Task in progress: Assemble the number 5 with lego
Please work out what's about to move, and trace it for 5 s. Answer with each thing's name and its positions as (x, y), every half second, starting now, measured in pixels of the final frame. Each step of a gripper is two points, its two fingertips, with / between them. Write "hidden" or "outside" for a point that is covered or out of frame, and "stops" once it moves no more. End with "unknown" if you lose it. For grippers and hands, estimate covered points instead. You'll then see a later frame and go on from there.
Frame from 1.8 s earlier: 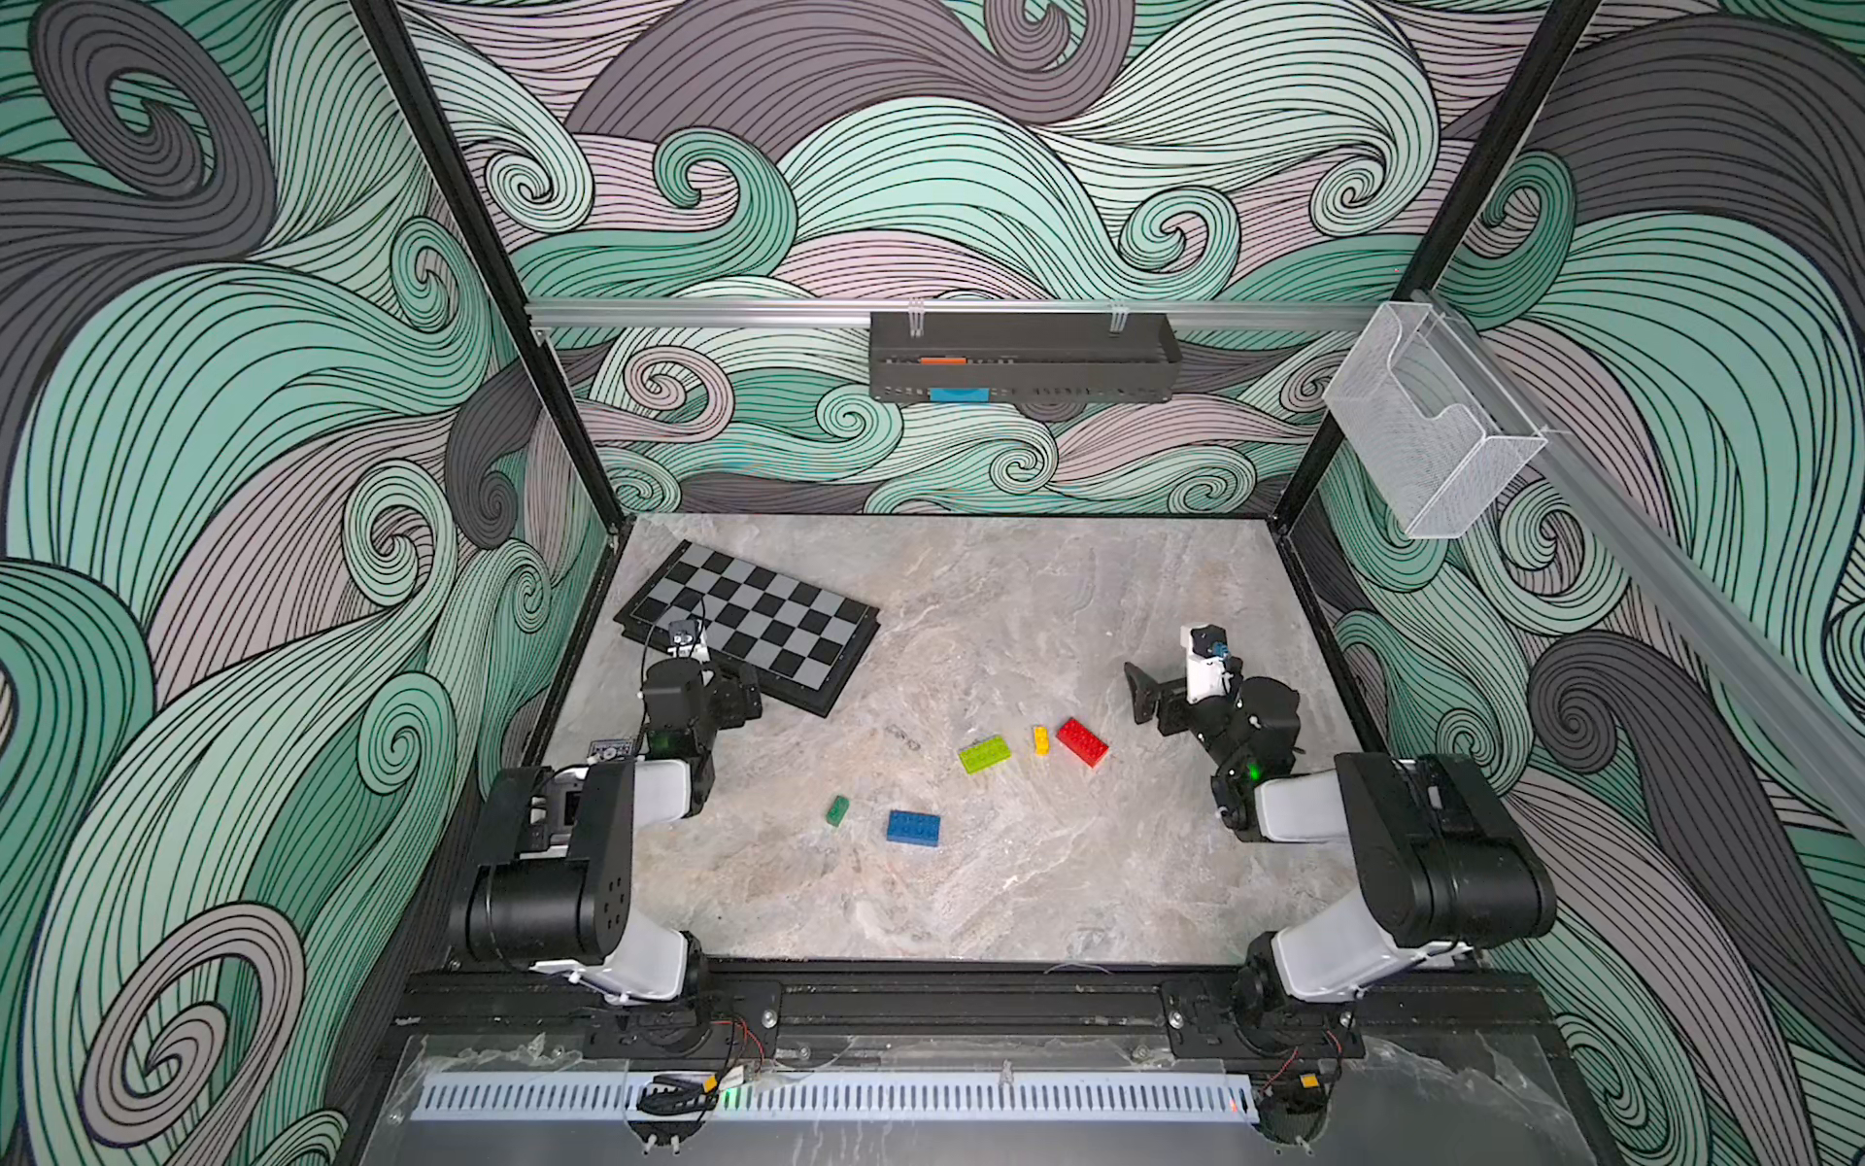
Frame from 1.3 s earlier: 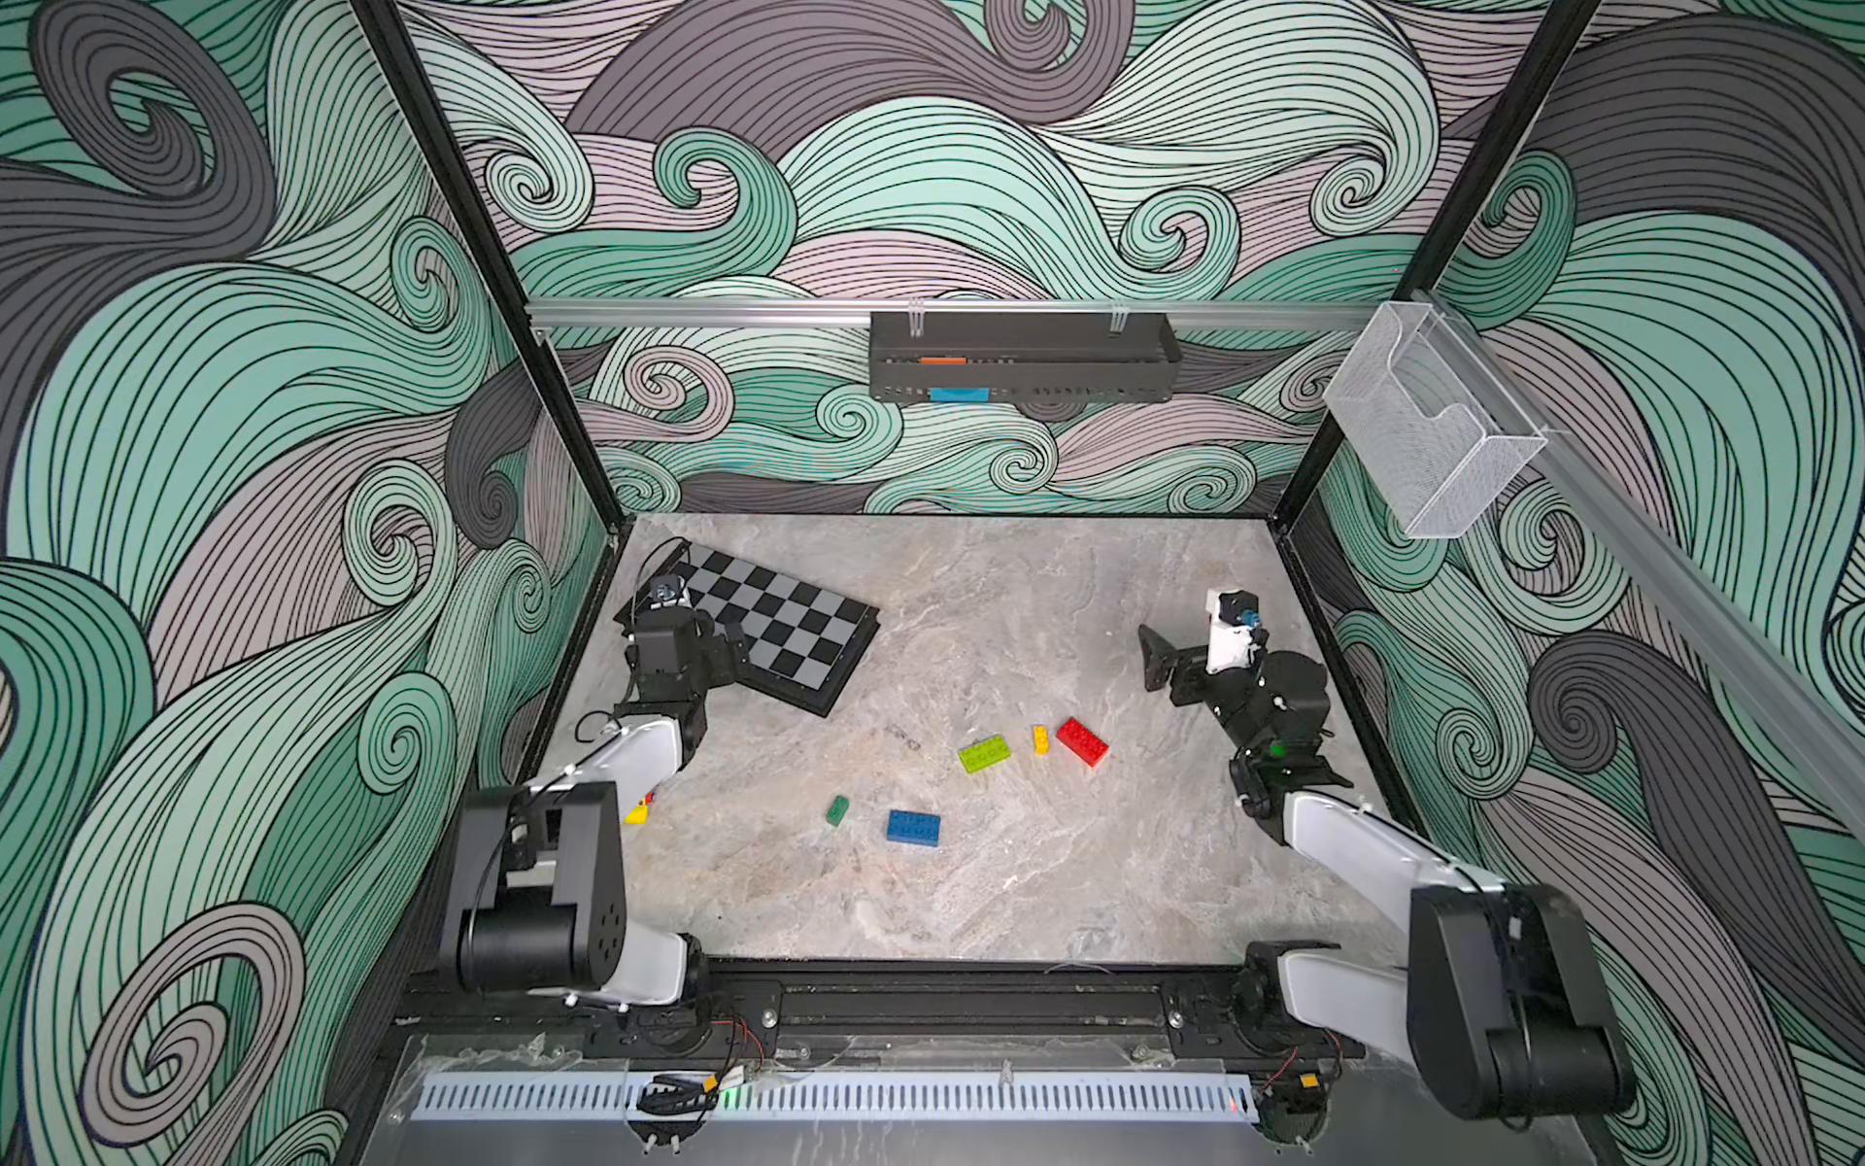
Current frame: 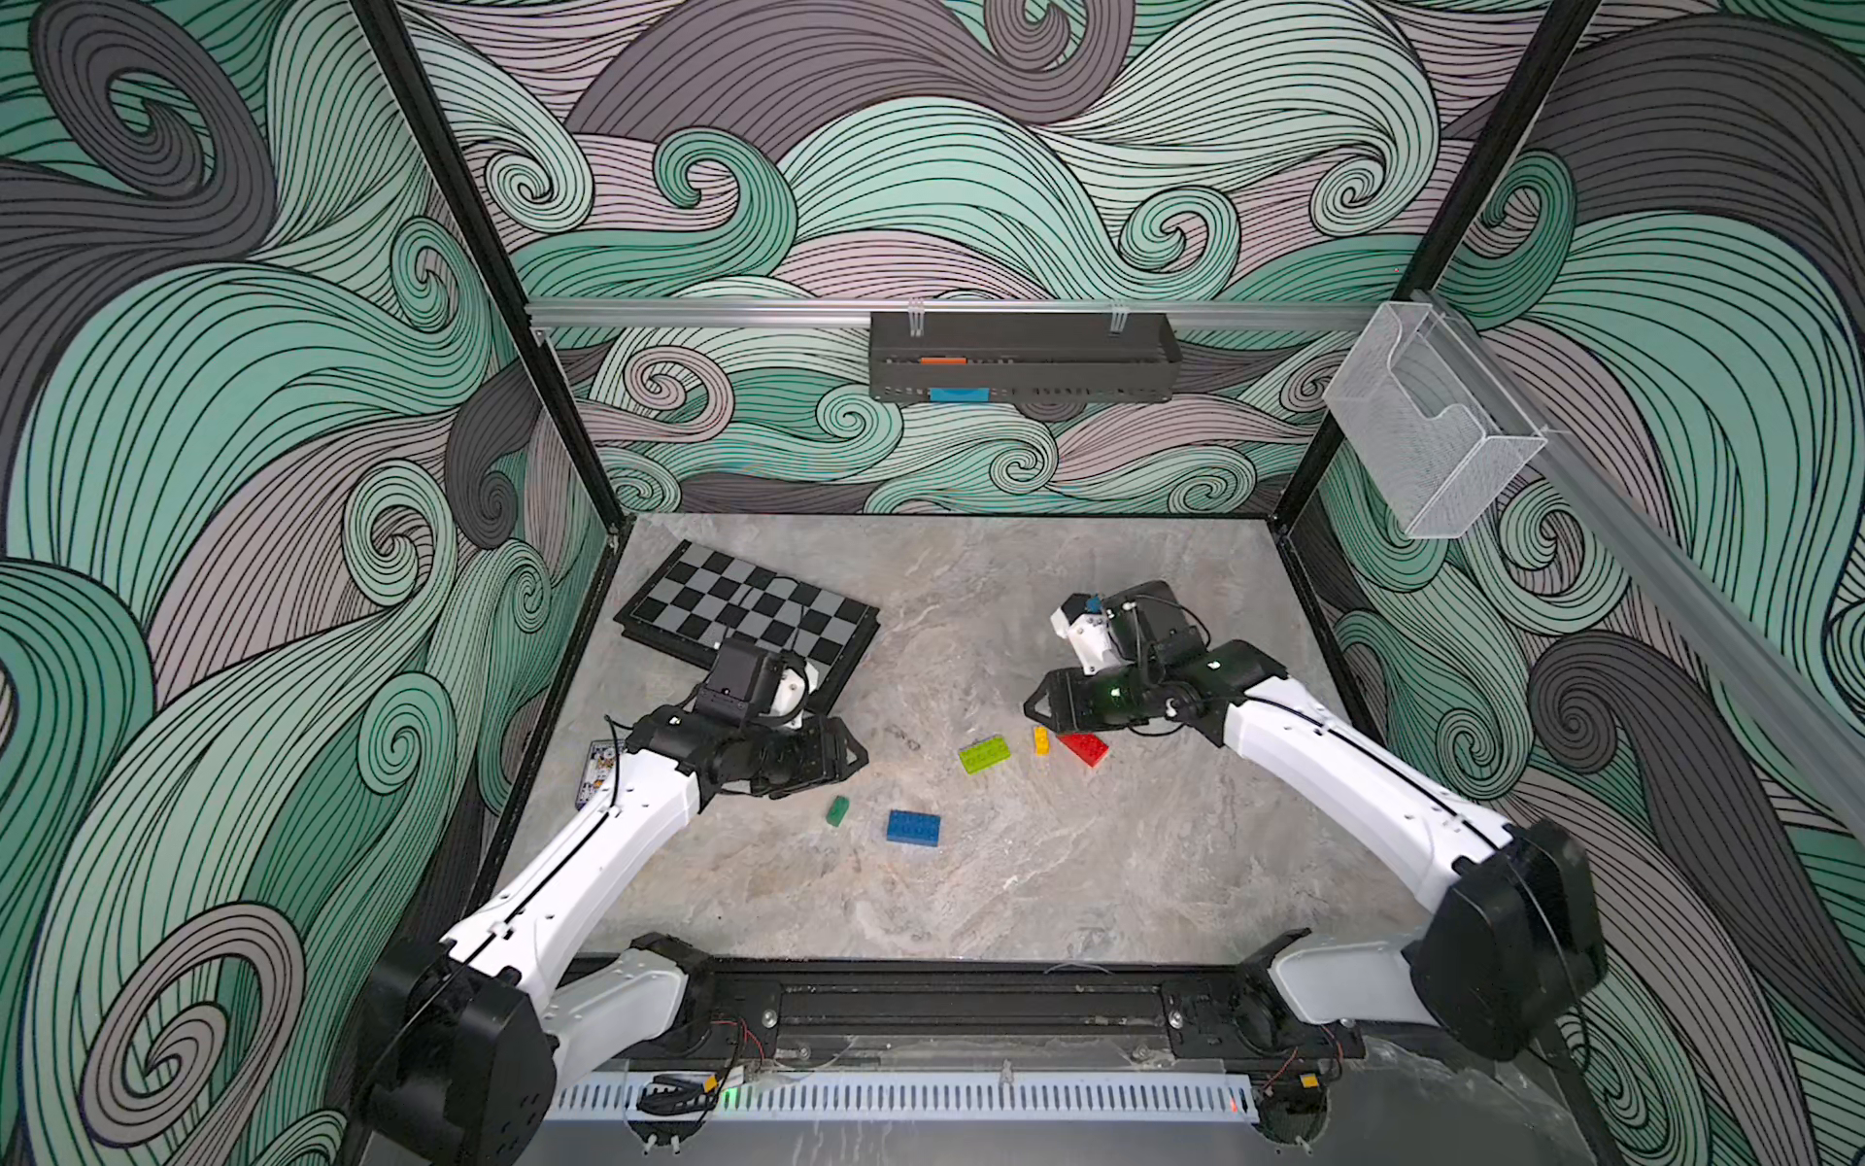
small yellow lego brick: (1040, 740) (1040, 740) (1040, 740) (1040, 740) (1040, 744) (1040, 746) (1036, 750) (1032, 755) hidden hidden (1002, 741)
robot's left gripper: (826, 770)/(865, 758) (839, 790)/(873, 781) (844, 795)/(878, 787) (843, 804)/(877, 795) (845, 802)/(878, 794) (846, 804)/(879, 795) (848, 803)/(881, 795) (850, 803)/(882, 795) (856, 808)/(888, 801) (871, 810)/(903, 805) (874, 810)/(906, 806)
robot's right gripper: (1027, 709)/(1055, 708) (1030, 737)/(1056, 734) (1026, 740)/(1051, 738) (1024, 732)/(1046, 729) (1026, 737)/(1050, 734) (1022, 741)/(1043, 738) (1029, 748)/(1044, 746) (1015, 749)/(1026, 747) (994, 740)/(1003, 736) stops

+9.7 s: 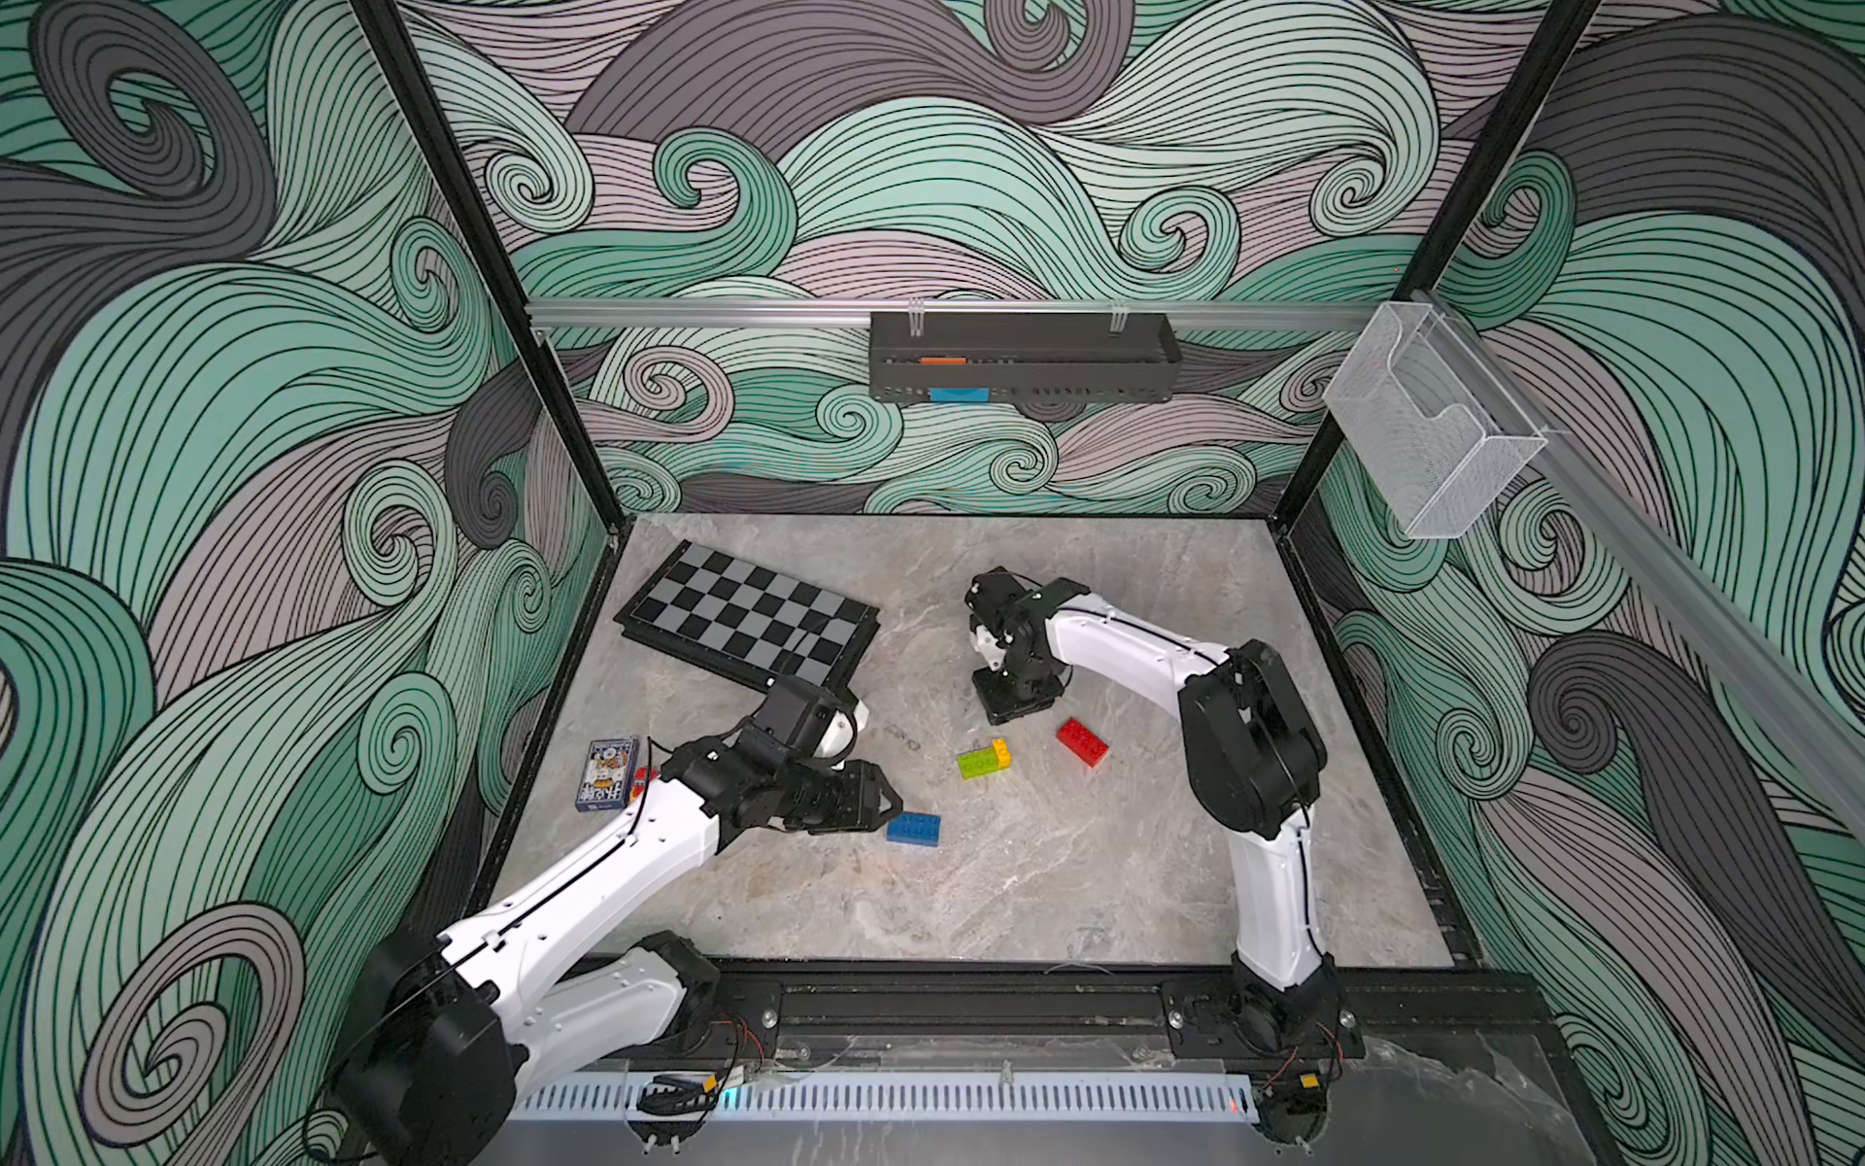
robot's right gripper: (992, 721)/(1015, 713) (1000, 748)/(1021, 740) (1002, 769)/(1025, 760) (1049, 750)/(1091, 739) (1069, 742)/(1117, 733) (1058, 765)/(1097, 757) (1059, 760)/(1095, 752) (1064, 757)/(1087, 753) stops

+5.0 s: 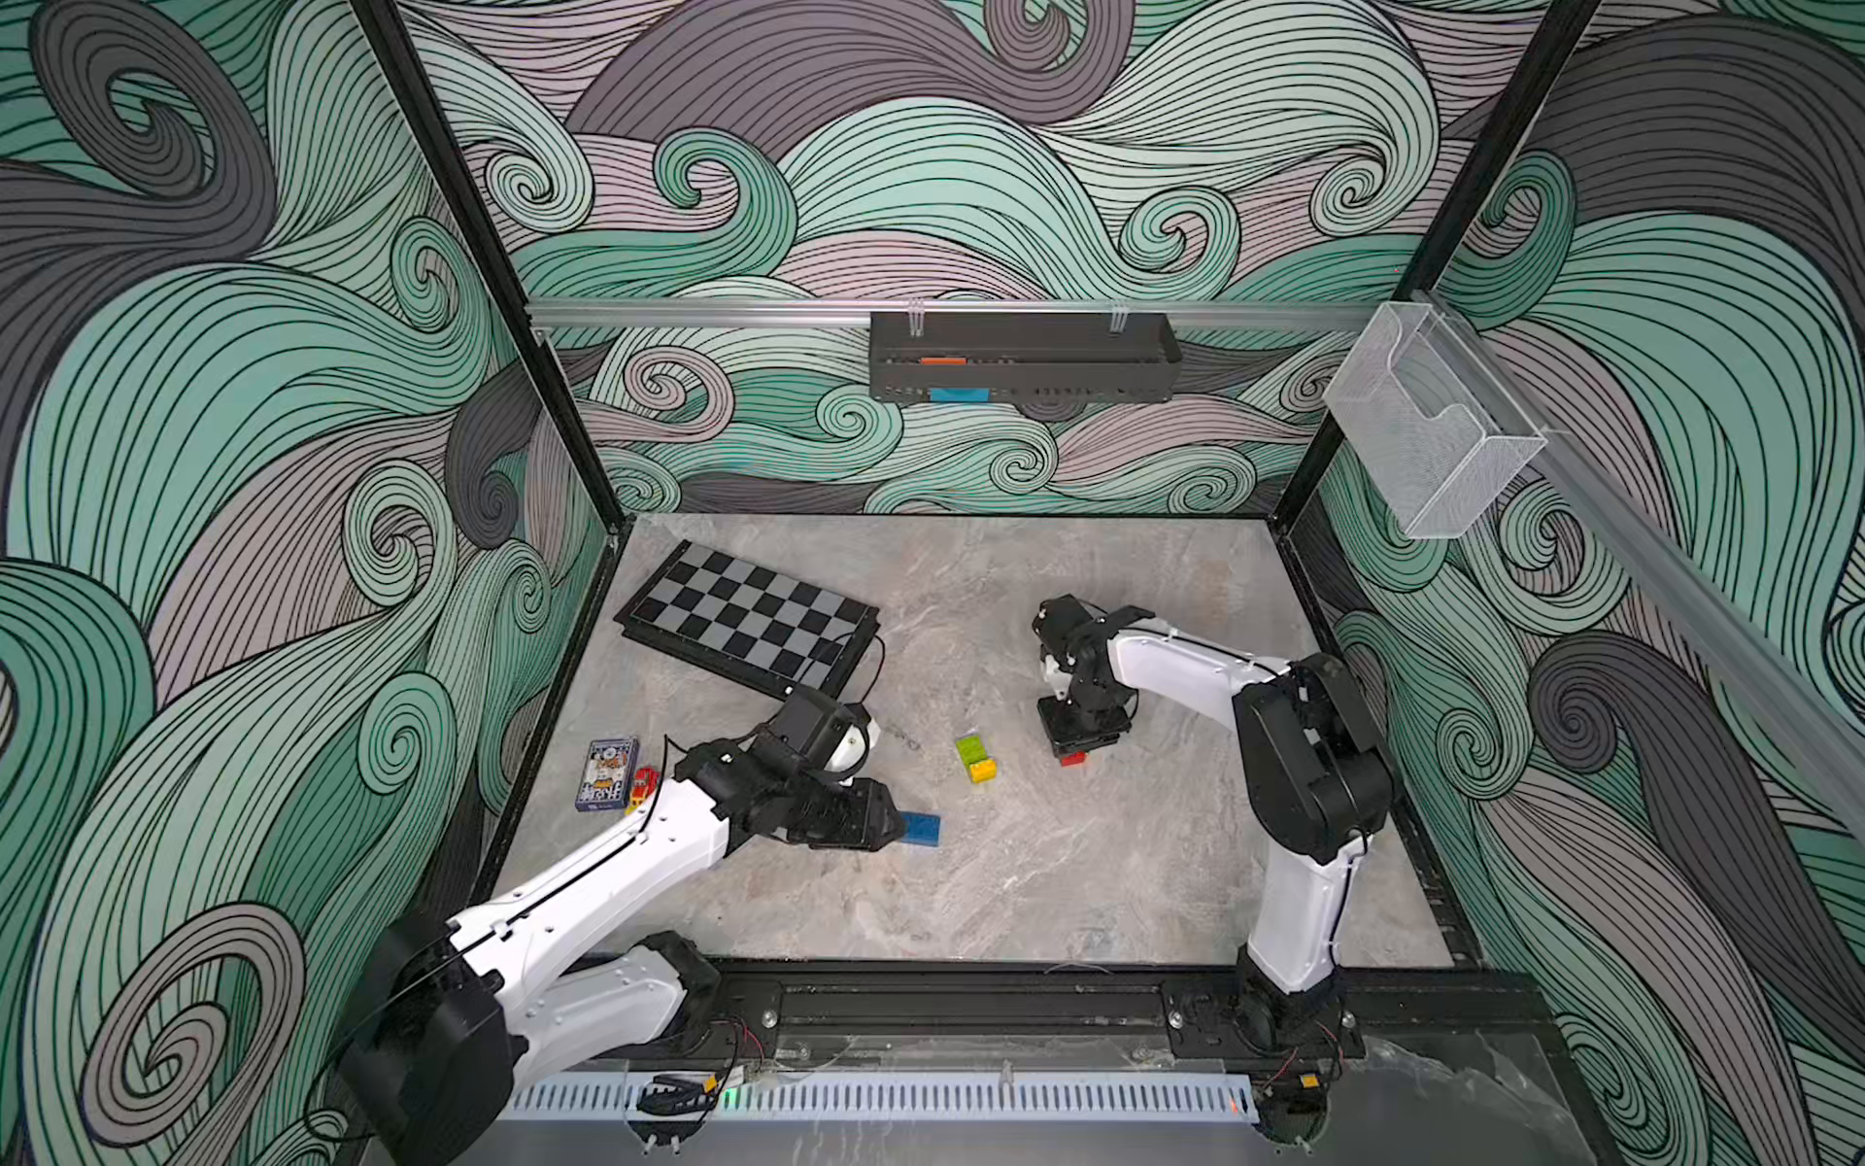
red lego brick: (1069, 746) hidden (982, 746) (980, 746) (979, 746) (978, 748) (976, 749) (976, 749) (976, 749) hidden hidden
robot's right gripper: (1058, 753)/(1080, 748) (996, 751)/(1019, 744) (973, 756)/(995, 749) (975, 755)/(997, 748) (973, 755)/(995, 747) (972, 758)/(994, 751) (972, 761)/(994, 753) (971, 758)/(993, 750) (972, 757)/(994, 750) (971, 756)/(994, 749) (1008, 747)/(1030, 741)

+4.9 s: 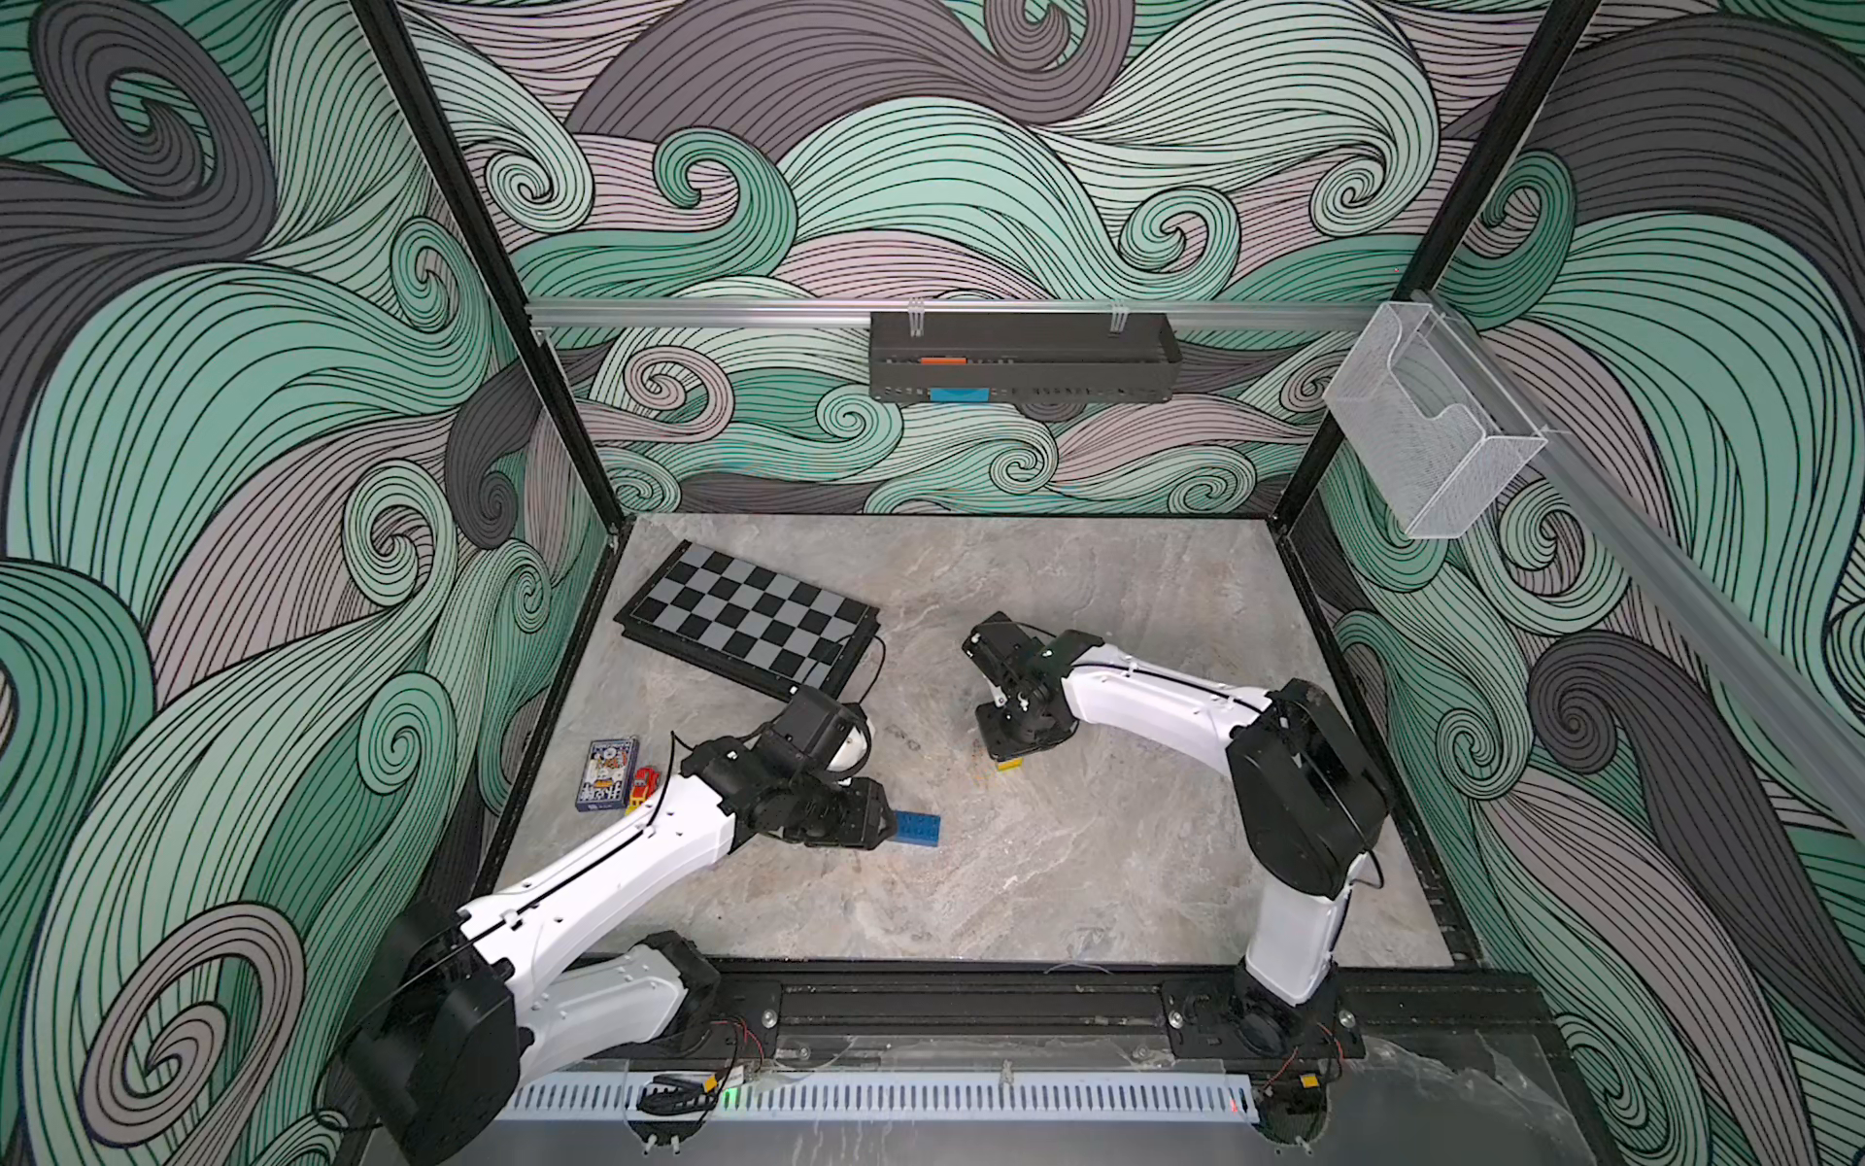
robot's left gripper: (863, 828)/(895, 830) (863, 828)/(895, 830) (859, 829)/(894, 831) (823, 830)/(862, 829) (824, 800)/(859, 800) (828, 808)/(857, 809) stops
robot's right gripper: (998, 747)/(1020, 741) (1015, 746)/(1039, 740) (1018, 745)/(1057, 733) (1001, 776)/(1038, 761) (1036, 839)/(1071, 823) (1050, 859)/(1084, 843) stops

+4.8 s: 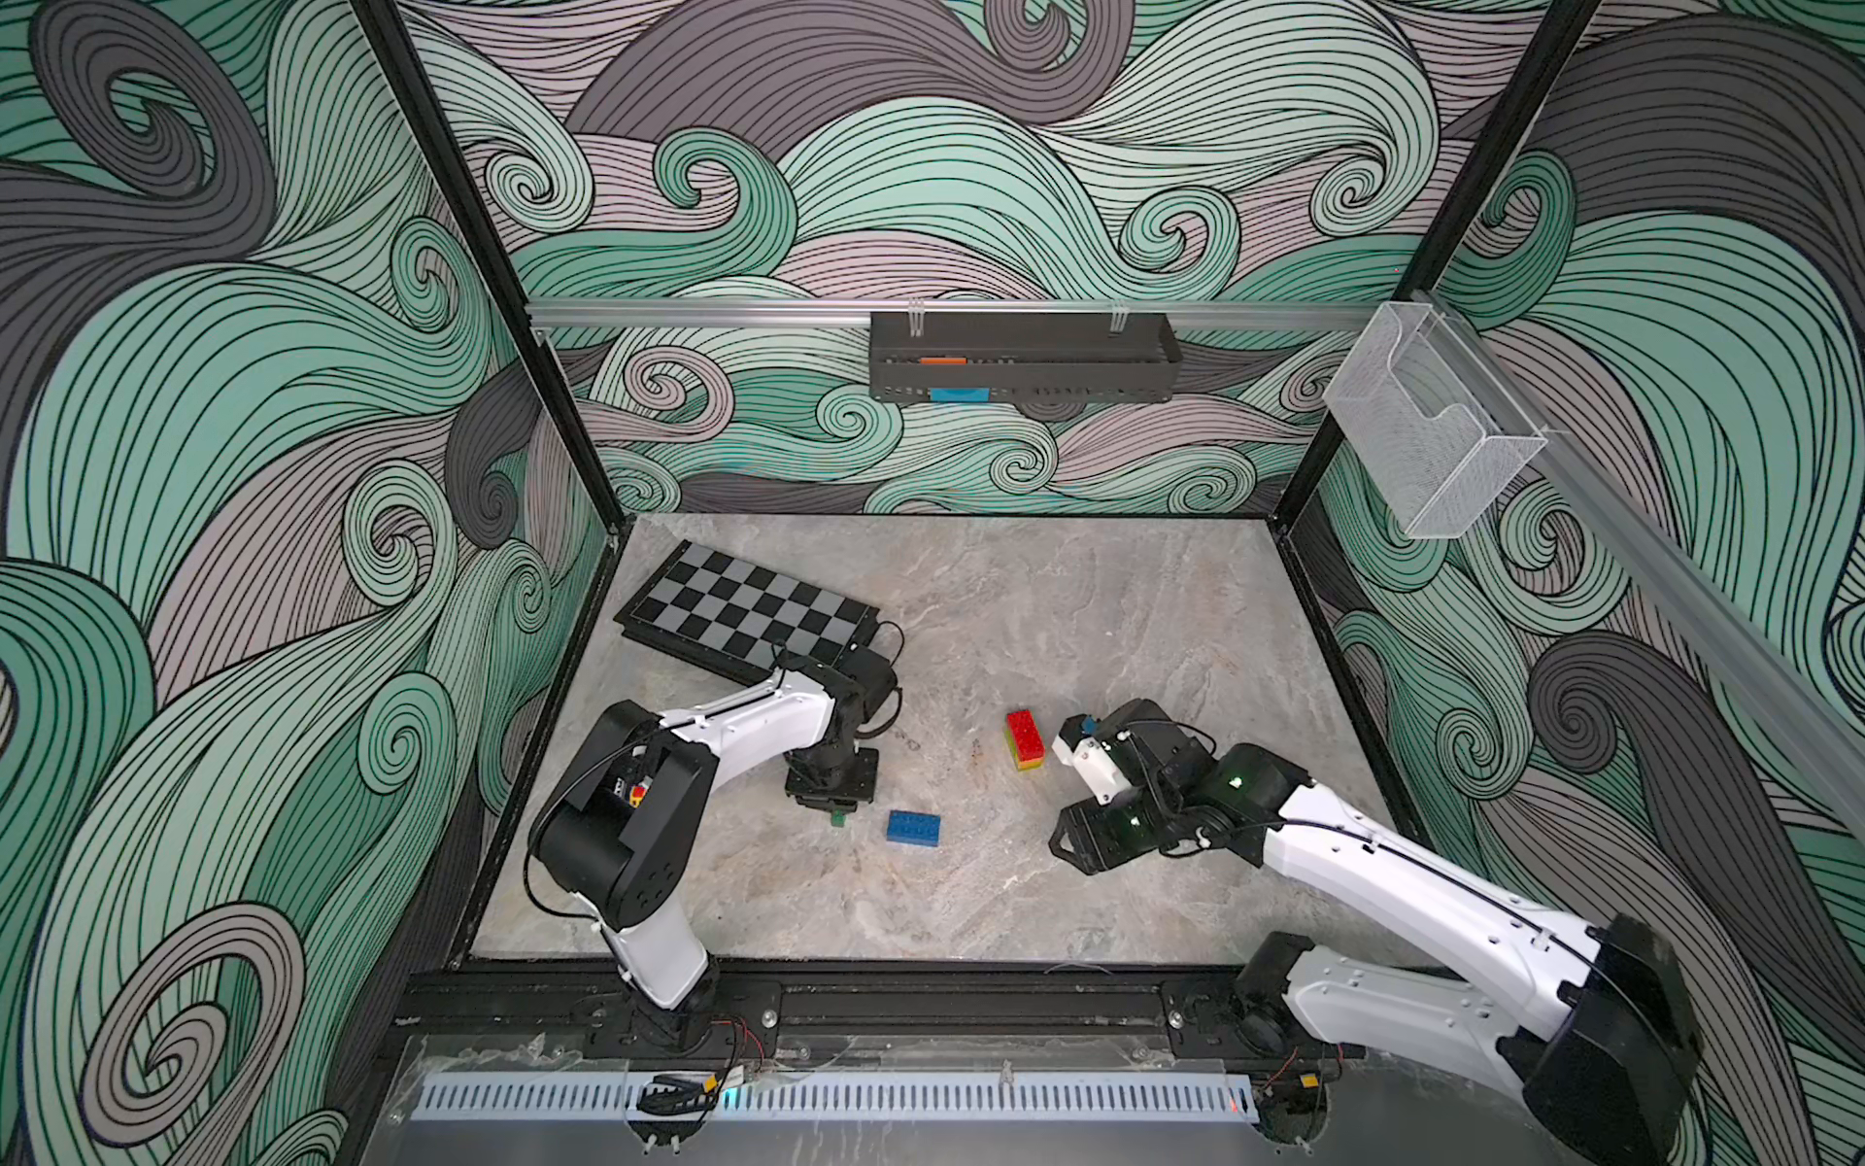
small dark green lego brick: (839, 813) (845, 816) (878, 816) (892, 822) (892, 825) (892, 825) (896, 823) (898, 822) stops
robot's left gripper: (832, 809)/(847, 810) (843, 811)/(856, 811) (880, 812)/(893, 812) (887, 817)/(900, 817) (888, 820)/(901, 820) (888, 822)/(901, 824) (892, 811)/(905, 813) (892, 811)/(905, 813) (889, 798)/(916, 804) (877, 779)/(916, 786) (817, 832)/(860, 834)
robot's right gripper: (1053, 848)/(1086, 835) (1052, 845)/(1086, 832) (1052, 846)/(1084, 834) (1052, 844)/(1085, 831) (1053, 843)/(1085, 831) (1055, 839)/(1088, 827) (1058, 834)/(1091, 823) (1058, 835)/(1091, 825) (1058, 835)/(1092, 825) (1039, 795)/(1090, 783) (1002, 743)/(1052, 729)

